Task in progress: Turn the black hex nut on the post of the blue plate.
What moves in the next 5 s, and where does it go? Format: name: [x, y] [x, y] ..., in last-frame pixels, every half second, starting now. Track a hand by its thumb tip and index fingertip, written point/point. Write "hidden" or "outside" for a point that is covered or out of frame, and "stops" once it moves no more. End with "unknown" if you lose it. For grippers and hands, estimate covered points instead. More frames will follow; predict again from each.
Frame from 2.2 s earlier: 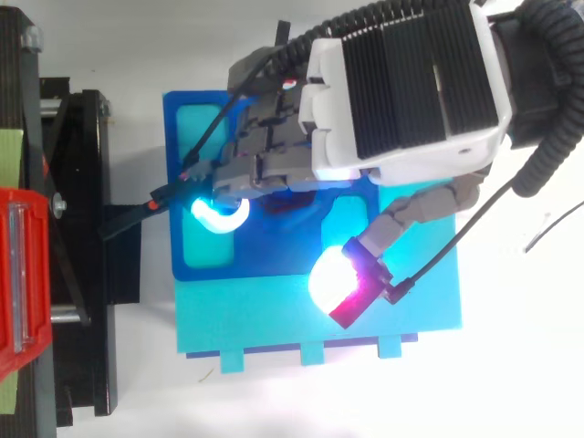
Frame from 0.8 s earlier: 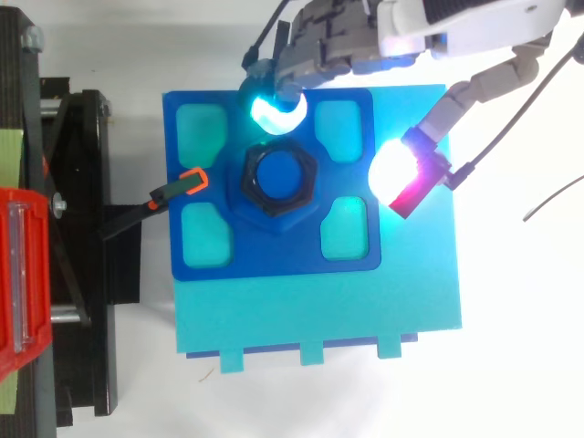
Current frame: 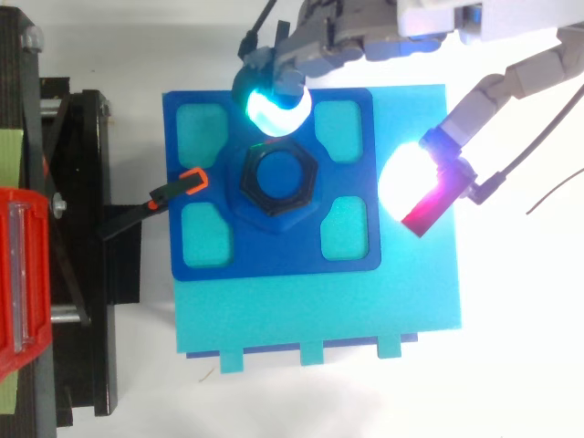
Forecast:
five-fingered robot hand: [403, 192]/[278, 117] [330, 280]/[218, 203] [328, 281]/[220, 208] [325, 282]/[222, 213] [332, 248]/[227, 181] [346, 208]/[241, 141] [375, 168]/[268, 105] [377, 156]/[257, 84] [335, 221]/[217, 145] [329, 274]/[215, 202] [322, 288]/[212, 219]

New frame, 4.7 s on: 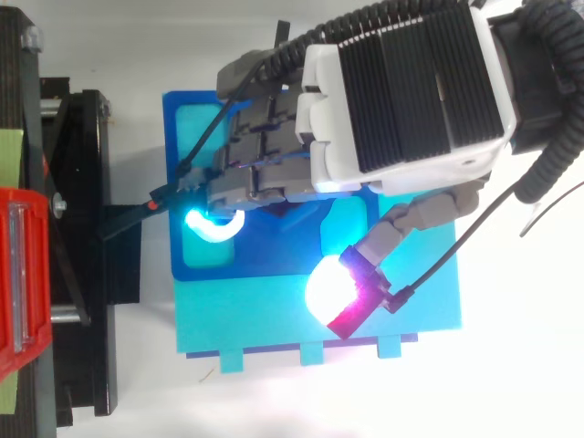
five-fingered robot hand: [327, 296]/[214, 225] [316, 286]/[209, 218] [299, 287]/[200, 224] [304, 280]/[203, 216] [305, 276]/[202, 211] [314, 254]/[212, 191] [331, 226]/[227, 164] [349, 198]/[243, 137] [358, 186]/[249, 123] [357, 194]/[247, 128] [342, 231]/[236, 168]

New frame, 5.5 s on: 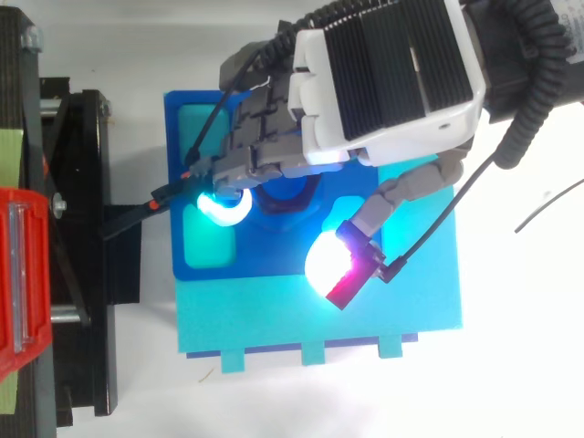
five-fingered robot hand: [326, 268]/[224, 209] [330, 249]/[227, 188] [334, 230]/[229, 167] [338, 216]/[233, 153] [351, 196]/[247, 133] [362, 180]/[256, 116] [341, 196]/[235, 132] [311, 239]/[206, 176] [319, 243]/[214, 182] [328, 219]/[225, 161] [338, 202]/[236, 144]

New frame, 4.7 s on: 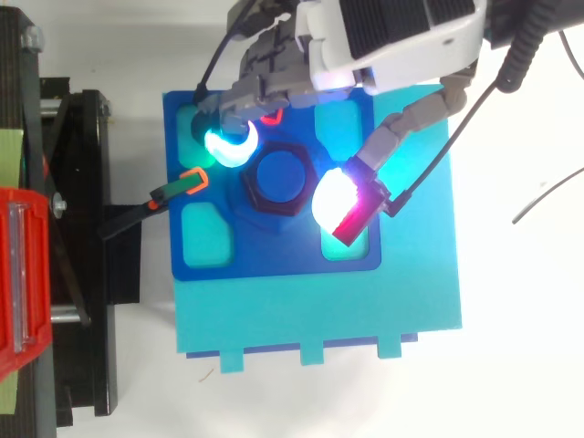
five-fingered robot hand: [332, 206]/[231, 150] [343, 198]/[239, 141] [353, 191]/[246, 131] [335, 226]/[230, 167] [317, 262]/[214, 203] [315, 272]/[215, 217] [321, 254]/[221, 202] [322, 245]/[223, 196] [322, 252]/[222, 198] [322, 244]/[222, 189] [330, 215]/[228, 161]

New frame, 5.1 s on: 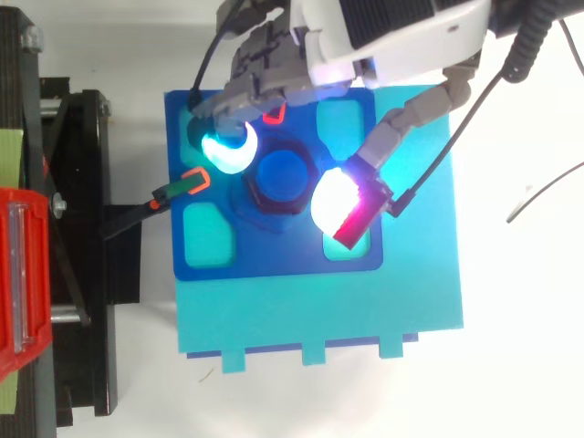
five-fingered robot hand: [332, 209]/[230, 155] [352, 173]/[251, 123] [339, 205]/[237, 152] [326, 237]/[223, 182] [313, 268]/[209, 211] [313, 262]/[214, 207] [314, 255]/[218, 204] [313, 251]/[221, 202] [311, 258]/[218, 207] [307, 270]/[209, 218] [305, 260]/[210, 210]

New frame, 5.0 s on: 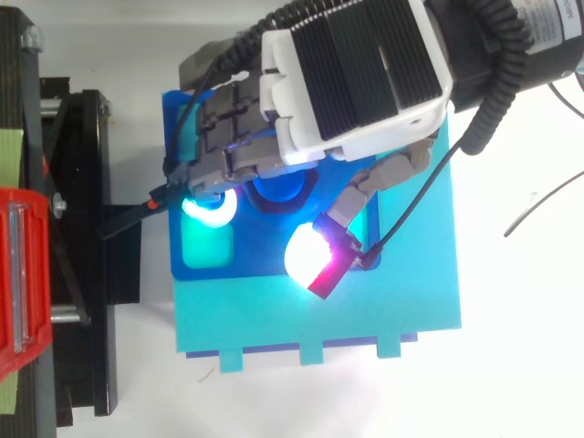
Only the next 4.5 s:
five-fingered robot hand: [305, 260]/[210, 210] [312, 253]/[213, 208] [319, 246]/[217, 206] [323, 236]/[219, 203] [323, 222]/[221, 201] [324, 216]/[220, 199] [332, 244]/[212, 202] [359, 273]/[222, 208] [453, 262]/[301, 158] [529, 245]/[387, 104]

